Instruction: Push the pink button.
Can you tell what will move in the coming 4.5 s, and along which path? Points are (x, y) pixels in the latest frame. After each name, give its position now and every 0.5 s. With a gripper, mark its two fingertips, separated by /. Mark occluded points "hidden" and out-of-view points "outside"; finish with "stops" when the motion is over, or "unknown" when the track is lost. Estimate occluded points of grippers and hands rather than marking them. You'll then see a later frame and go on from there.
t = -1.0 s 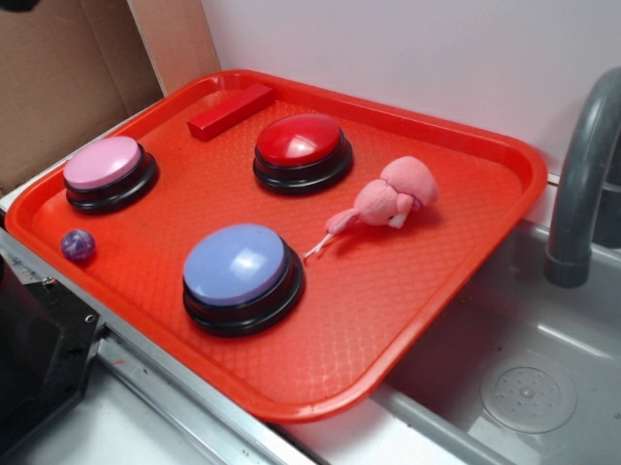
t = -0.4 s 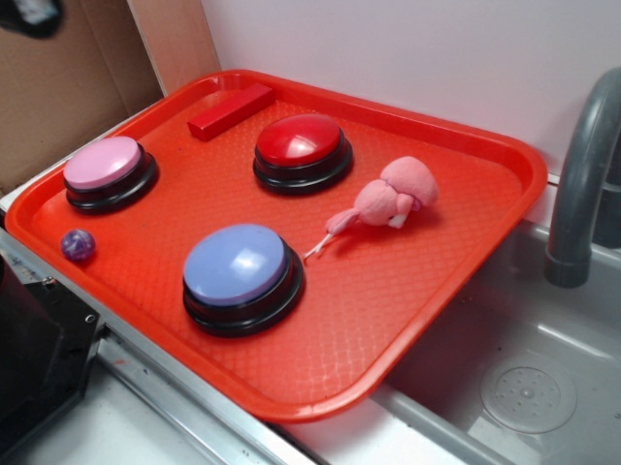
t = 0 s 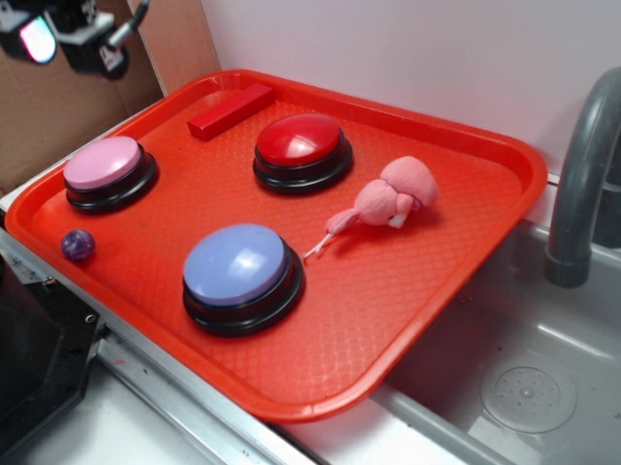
robot's right gripper: (43, 62)/(103, 74) (28, 108)/(84, 120) (39, 142)/(93, 149) (40, 142)/(93, 148) (81, 136)/(137, 145) (86, 147)/(140, 154) (79, 127)/(133, 135) (64, 84)/(120, 92) (55, 64)/(112, 67) (41, 48)/(102, 49)

